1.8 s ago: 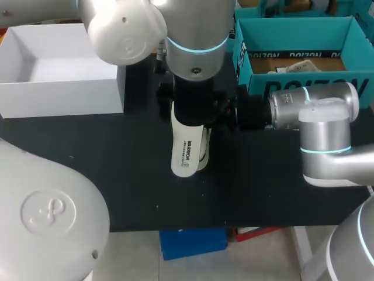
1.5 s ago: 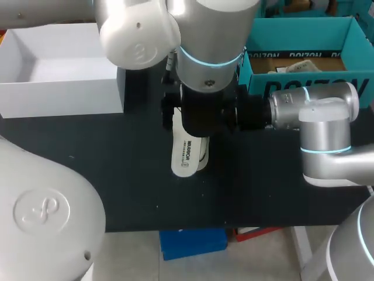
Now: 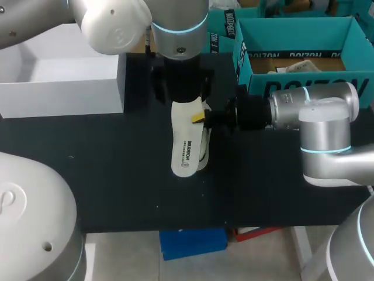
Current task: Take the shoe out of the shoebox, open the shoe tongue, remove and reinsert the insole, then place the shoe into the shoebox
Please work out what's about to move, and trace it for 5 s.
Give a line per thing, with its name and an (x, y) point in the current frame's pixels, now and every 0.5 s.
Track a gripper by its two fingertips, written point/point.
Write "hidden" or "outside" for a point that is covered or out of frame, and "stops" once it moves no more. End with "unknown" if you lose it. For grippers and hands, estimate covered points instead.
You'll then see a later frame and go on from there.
robot's left gripper: (202, 98)/(168, 101) (202, 83)/(170, 85) (203, 81)/(172, 83) (206, 87)/(174, 90) (203, 104)/(170, 107) (203, 125)/(167, 129) (202, 131)/(166, 138) (180, 122)/(148, 133) (165, 124)/(141, 135) (160, 122)/(144, 139) (156, 120)/(142, 138)

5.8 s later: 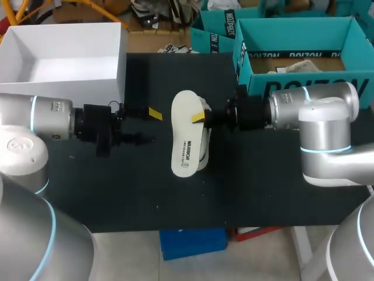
white insole: (187, 133) (187, 133) (187, 133) (187, 133) (178, 139) (157, 153) (151, 172) (156, 172) (162, 170) (174, 164) (180, 157)
robot's left gripper: (162, 119)/(156, 137) (175, 120)/(172, 131) (181, 119)/(180, 128) (185, 122)/(184, 125) (176, 125)/(176, 126) (159, 142)/(158, 143) (157, 160)/(156, 161) (161, 164)/(160, 165) (168, 158)/(167, 159) (179, 155)/(178, 155) (185, 146)/(184, 147)
robot's right gripper: (191, 121)/(191, 121) (191, 121)/(191, 121) (191, 121)/(191, 121) (191, 121)/(191, 121) (197, 118)/(201, 130) (213, 123)/(223, 140) (229, 133)/(242, 150) (238, 136)/(252, 154) (244, 134)/(257, 153) stops

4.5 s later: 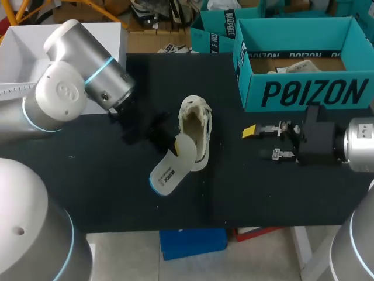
white insole: (174, 164) (180, 157) (185, 152) (188, 149) (189, 146) (190, 147) (190, 146) (189, 145) (193, 140) stops
robot's left gripper: (179, 155)/(178, 155) (185, 146)/(184, 147) (190, 142)/(189, 143) (193, 139)/(191, 140) (195, 135)/(192, 137) (194, 141)/(189, 144) (189, 149)/(188, 150) (187, 145)/(186, 145) (191, 141)/(190, 142) (190, 145)/(189, 146) (191, 141)/(190, 142)

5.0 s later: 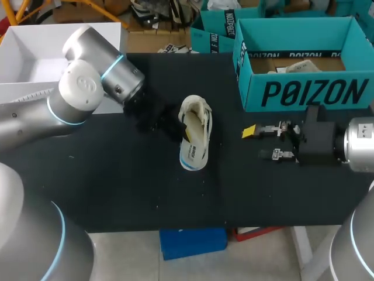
robot's left gripper: (191, 141)/(190, 142) (192, 138)/(191, 139) (193, 141)/(192, 142) (193, 146)/(192, 147) (191, 145)/(191, 146) (192, 139)/(191, 140) (191, 137)/(190, 137) (199, 137)/(188, 146) (195, 149)/(193, 151) (194, 145)/(192, 147) (194, 143)/(192, 144)

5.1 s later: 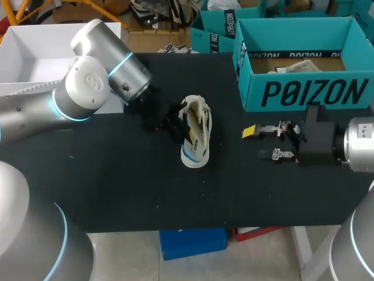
white insole: (194, 137) (195, 137) (196, 136) (197, 140) (197, 144) (199, 146) (196, 139) (194, 138) (193, 137) (193, 138) (193, 140)
robot's left gripper: (193, 143)/(191, 144) (194, 143)/(193, 144) (196, 141)/(195, 143) (197, 145)/(196, 147) (197, 152)/(196, 154) (199, 153)/(198, 155) (194, 143)/(193, 144) (193, 144)/(191, 146) (192, 142)/(190, 143) (191, 144)/(189, 145) (194, 140)/(184, 148)

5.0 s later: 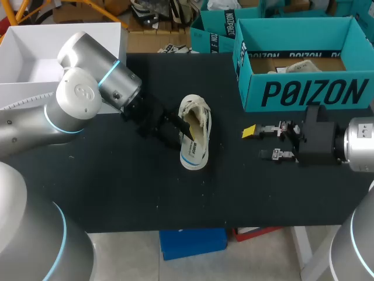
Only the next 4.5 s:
robot's left gripper: (194, 140)/(184, 148) (183, 134)/(171, 141) (191, 142)/(181, 148) (194, 145)/(191, 147) (191, 145)/(190, 146) (192, 142)/(190, 143) (199, 140)/(183, 150) (193, 149)/(191, 151) (191, 144)/(189, 145) (197, 141)/(188, 147)

